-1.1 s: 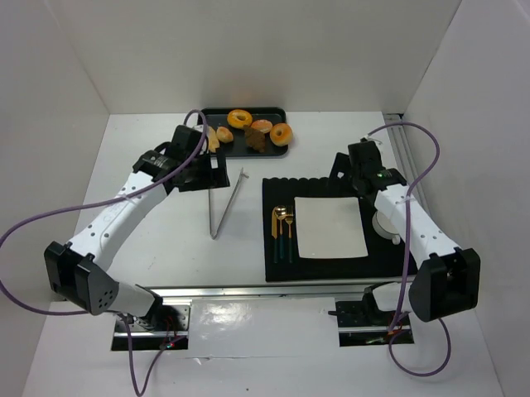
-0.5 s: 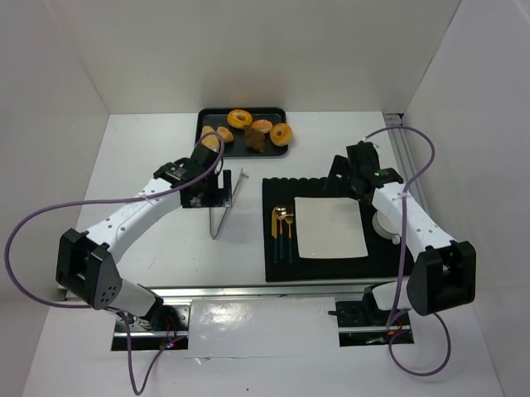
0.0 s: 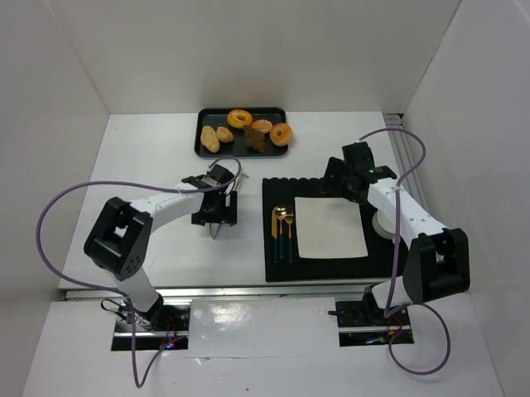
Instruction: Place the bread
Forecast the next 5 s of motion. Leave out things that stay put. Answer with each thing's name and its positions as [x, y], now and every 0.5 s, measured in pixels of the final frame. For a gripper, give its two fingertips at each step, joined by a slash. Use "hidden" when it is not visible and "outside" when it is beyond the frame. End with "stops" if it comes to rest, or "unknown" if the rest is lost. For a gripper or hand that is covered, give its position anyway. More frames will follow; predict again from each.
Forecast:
metal tongs: [221, 201] [217, 200] [213, 199] [219, 155] [225, 136] [220, 136] [216, 136] [217, 134] [218, 136] [217, 136] [234, 154]
small round bread roll: [224, 134] [224, 134] [224, 134] [224, 134] [224, 134] [224, 134] [225, 134] [226, 134] [227, 133] [228, 132] [255, 146]
robot's left gripper: [204, 224]/[230, 223] [204, 206]/[226, 205] [208, 213]/[213, 212] [222, 149]/[227, 148] [222, 142]/[231, 141] [215, 145]/[225, 143] [205, 145]/[220, 141] [211, 143]/[222, 140] [210, 145]/[224, 140] [218, 144]/[222, 143] [225, 144]/[229, 144]
robot's right gripper: [323, 190]/[349, 199] [322, 189]/[348, 198] [321, 189]/[347, 198] [320, 187]/[346, 195] [321, 184]/[346, 194] [320, 184]/[345, 193] [318, 186]/[343, 195] [317, 186]/[342, 195] [317, 184]/[341, 193] [317, 184]/[341, 193] [321, 175]/[346, 185]

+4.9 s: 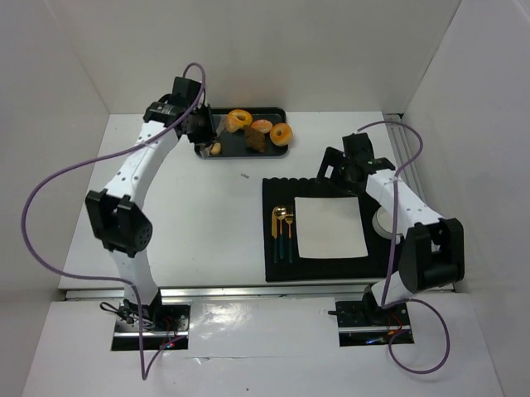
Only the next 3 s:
metal tongs: [215, 136] [293, 211] [307, 221] [294, 204] [295, 172] [310, 146] [304, 147]
small round bread roll: [231, 125] [330, 212] [337, 215] [330, 216] stops
robot's left gripper: [215, 142]/[219, 141] [291, 216]/[294, 217] [294, 220]/[307, 227] [279, 204]/[292, 212] [284, 163]/[298, 168] [291, 143]/[313, 149] [276, 114]/[302, 121]
robot's right gripper: [318, 180]/[342, 189] [355, 138]/[383, 152] [373, 138]/[402, 155] [366, 140]/[394, 156] [364, 140]/[392, 156] [359, 145]/[387, 160] [341, 170]/[368, 183]

